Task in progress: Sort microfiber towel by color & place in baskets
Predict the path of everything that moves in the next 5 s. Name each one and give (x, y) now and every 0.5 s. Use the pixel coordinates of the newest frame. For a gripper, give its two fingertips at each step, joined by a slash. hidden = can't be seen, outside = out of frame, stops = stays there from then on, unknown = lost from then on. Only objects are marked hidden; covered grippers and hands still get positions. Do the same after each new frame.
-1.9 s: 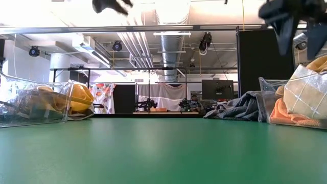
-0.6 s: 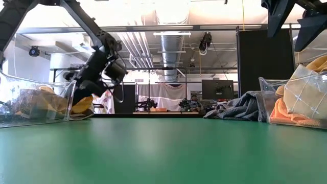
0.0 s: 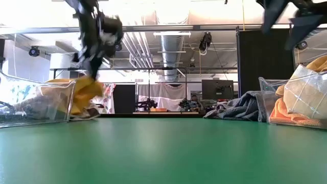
mustard yellow towel: (74, 95) (151, 41) (164, 5) (142, 4) (159, 10) (250, 27) (295, 39) (296, 51) (299, 82) (296, 62) (296, 62)
robot's left gripper: (98, 79)/(98, 79) outside outside outside outside (113, 8)/(113, 0) (115, 16)/(116, 7) outside outside outside outside
robot's right gripper: (266, 34)/(288, 48) outside outside outside outside outside outside (283, 36)/(283, 36) (309, 103)/(310, 103) (292, 55)/(310, 59) outside

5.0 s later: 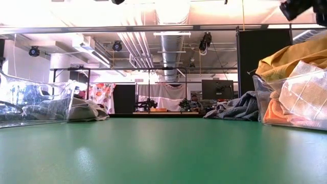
mustard yellow towel: (296, 62) (281, 69) (289, 69) (291, 66) (291, 75) (290, 77) (290, 82) (293, 91) (296, 100) (296, 90) (296, 87)
robot's right gripper: outside outside outside (286, 12)/(276, 24) (304, 74)/(294, 75) (315, 108)/(306, 107) (292, 42)/(281, 47) (294, 76)/(286, 77) (303, 117)/(294, 116) (305, 60)/(293, 66) outside

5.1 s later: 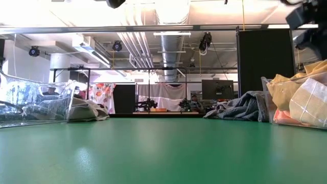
mustard yellow towel: (296, 87) (295, 93) (291, 93) (287, 92) (284, 92) (282, 91) stops
dark gray towel: (242, 107) (242, 107) (241, 107) (241, 107) (240, 107) (240, 107) (239, 107) (238, 108) (227, 97) (185, 35) (187, 33)
clear basket of yellow and orange towels: (299, 101) (298, 101) (296, 100) (294, 100) (292, 99) stops
robot's left gripper: outside outside outside outside outside outside outside outside outside (169, 1)/outside (177, 10)/(184, 3)
robot's right gripper: outside outside outside/(325, 66) outside/(324, 86) (325, 106)/(301, 98) (280, 49)/(273, 55) (247, 94)/(269, 92) (241, 114)/(258, 117) (223, 82)/(224, 82) (195, 16)/(195, 16) (190, 8)/(190, 9)

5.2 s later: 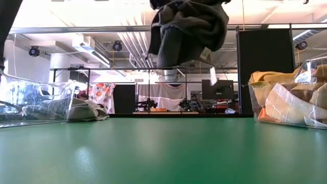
dark gray towel: (188, 32) (182, 19) (182, 17) (186, 22) (187, 21) (118, 17) (69, 50) (30, 92) (34, 94) (36, 95) (36, 97)
robot's left gripper: (180, 13)/(184, 5) outside outside (180, 4)/outside outside (125, 5)/(126, 3) (25, 33)/(28, 32) (24, 81)/(28, 80) (28, 79)/(41, 79) (29, 61)/(43, 58) (39, 73)/(41, 73)
robot's right gripper: (190, 1)/(190, 2) outside outside outside outside outside outside outside outside stops

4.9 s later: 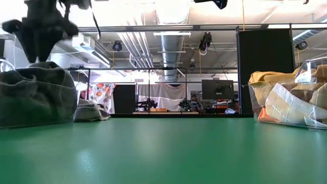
dark gray towel: (36, 95) (38, 102) stops
light gray towel: (69, 109) (72, 110) (72, 110) (72, 110) (73, 111) (79, 105) (90, 82) (53, 52) (30, 41) (29, 55) (30, 69)
robot's left gripper: (34, 63)/(42, 63) (56, 101)/(56, 101) (45, 85)/(51, 85) (71, 77)/(86, 77) (70, 106)/(86, 108) (78, 114)/(78, 114) (104, 32)/(104, 32) outside outside outside outside
robot's right gripper: outside/(197, 1) outside/(200, 3) outside/(202, 5) outside/(203, 5) outside/(204, 1) outside outside/(207, 6) (205, 7)/(206, 12) (205, 9)/(207, 13) (207, 16)/(208, 19) (207, 19)/(208, 22)

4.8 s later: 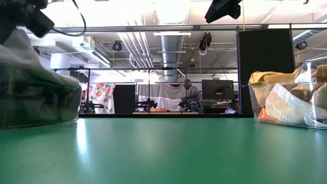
light gray towel: (28, 64) (33, 77) (35, 88) (33, 79) (33, 82) (32, 88) (31, 93) stops
robot's left gripper: outside (16, 74)/(17, 74) outside/(6, 101) (22, 53)/(28, 47) (20, 76)/(29, 79) outside/(7, 109) (9, 77)/(17, 76) (47, 14)/outside outside outside outside
robot's right gripper: (207, 19)/(208, 21) (207, 19)/(208, 22) (207, 18)/(209, 23) (206, 17)/(209, 23) (207, 17)/(210, 24) (211, 20)/(214, 27) (211, 20)/(214, 27) (212, 21)/(214, 27) (212, 21)/(214, 27) (213, 29)/(217, 35) (209, 26)/(212, 32)

